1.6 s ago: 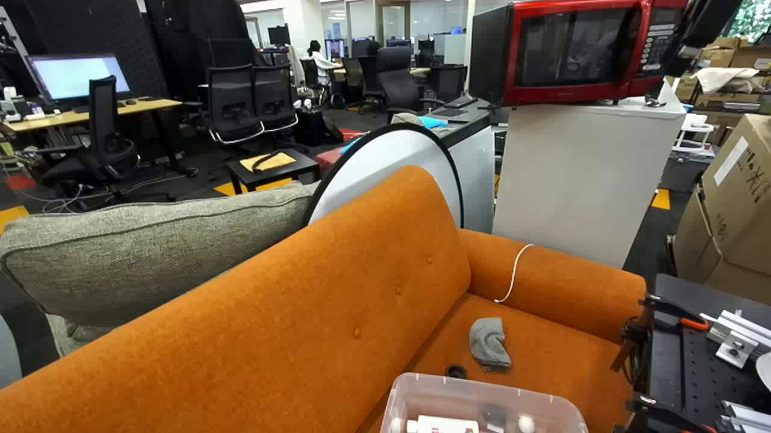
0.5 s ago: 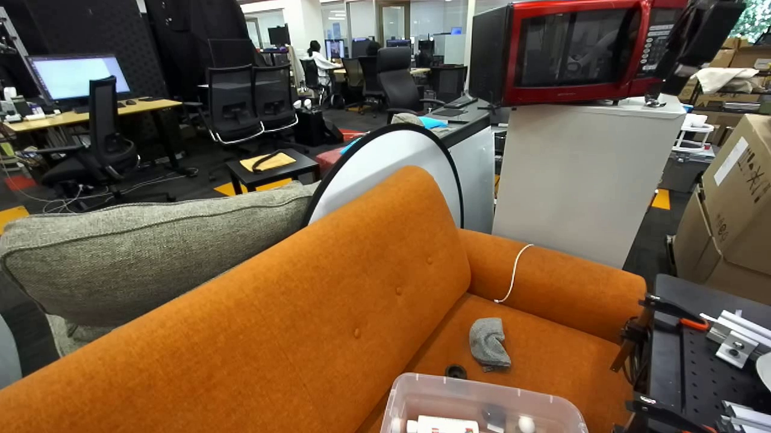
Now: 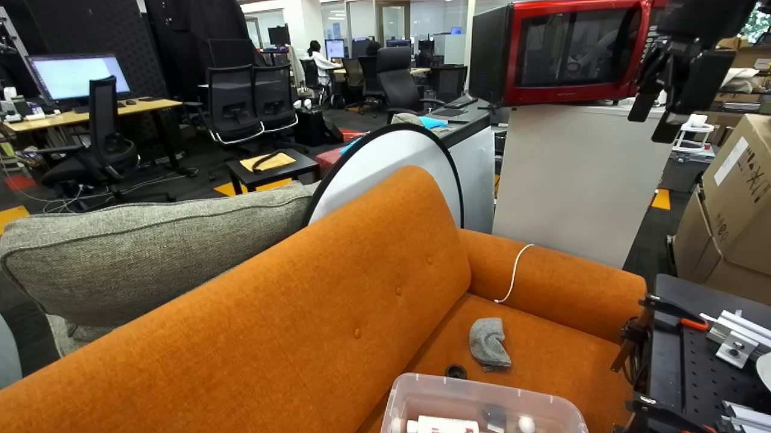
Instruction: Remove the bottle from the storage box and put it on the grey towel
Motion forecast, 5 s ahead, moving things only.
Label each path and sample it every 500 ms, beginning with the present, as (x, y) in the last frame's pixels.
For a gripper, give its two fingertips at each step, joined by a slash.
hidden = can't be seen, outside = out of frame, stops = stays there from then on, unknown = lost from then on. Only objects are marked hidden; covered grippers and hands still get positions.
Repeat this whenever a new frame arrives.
gripper: (634, 119)/(658, 138) (634, 119)/(658, 138) (593, 147)/(612, 174) (557, 192)/(569, 225) (559, 188)/(571, 221) (543, 205)/(556, 241) (498, 260)/(504, 298) (487, 267)/(490, 305) (491, 276)/(491, 314) (491, 319)/(483, 356) (485, 328)/(476, 366)

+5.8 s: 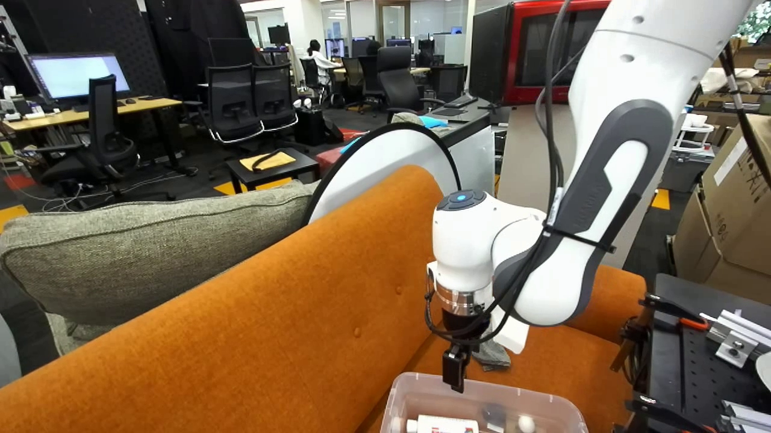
gripper: (471, 349)/(458, 386) (462, 376)/(447, 412) (459, 376)/(444, 412) (457, 407)/outside (446, 423)/outside (447, 426)/outside outside outside outside stops

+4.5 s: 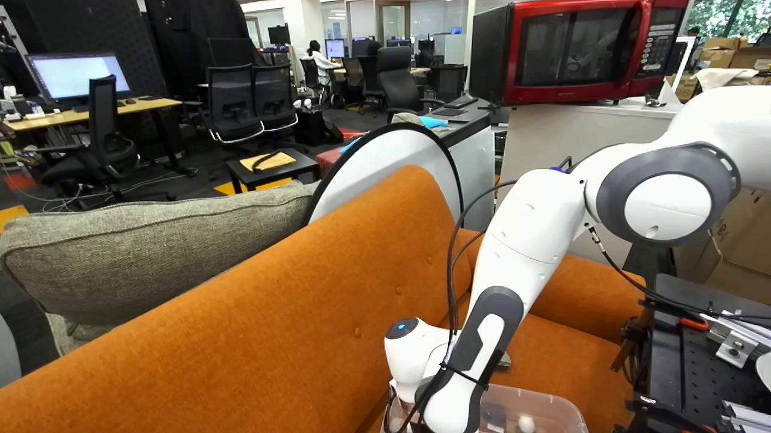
red and white bottle: hidden hidden hidden hidden hidden (451, 375) (466, 349) (488, 344) (493, 342) (490, 348) (490, 348)
gripper: outside outside outside outside (440, 398)/(434, 418) (456, 365)/(447, 383) (473, 341)/(460, 353) (499, 336)/(483, 344) (501, 334)/(485, 340) (496, 343)/(479, 348) (496, 343)/(479, 348)

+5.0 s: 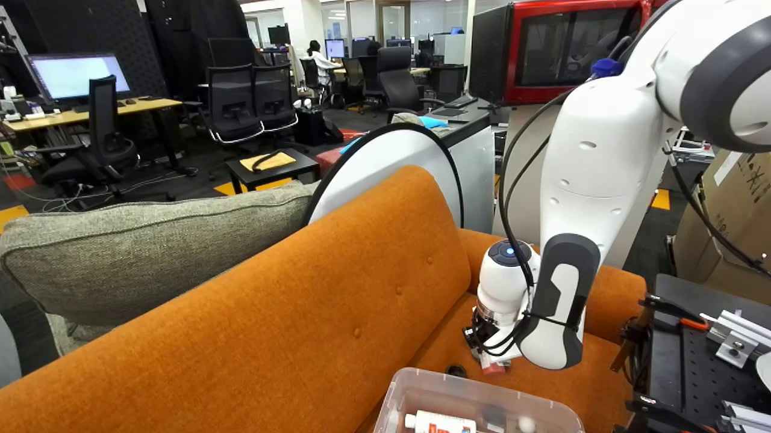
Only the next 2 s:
red and white bottle: (490, 348) (485, 330) (482, 321) (480, 326) (478, 328)
gripper: (496, 343)/(479, 348) (488, 326)/(472, 328) (491, 317)/(475, 316) (489, 321)/(474, 319) (487, 320)/(465, 317)

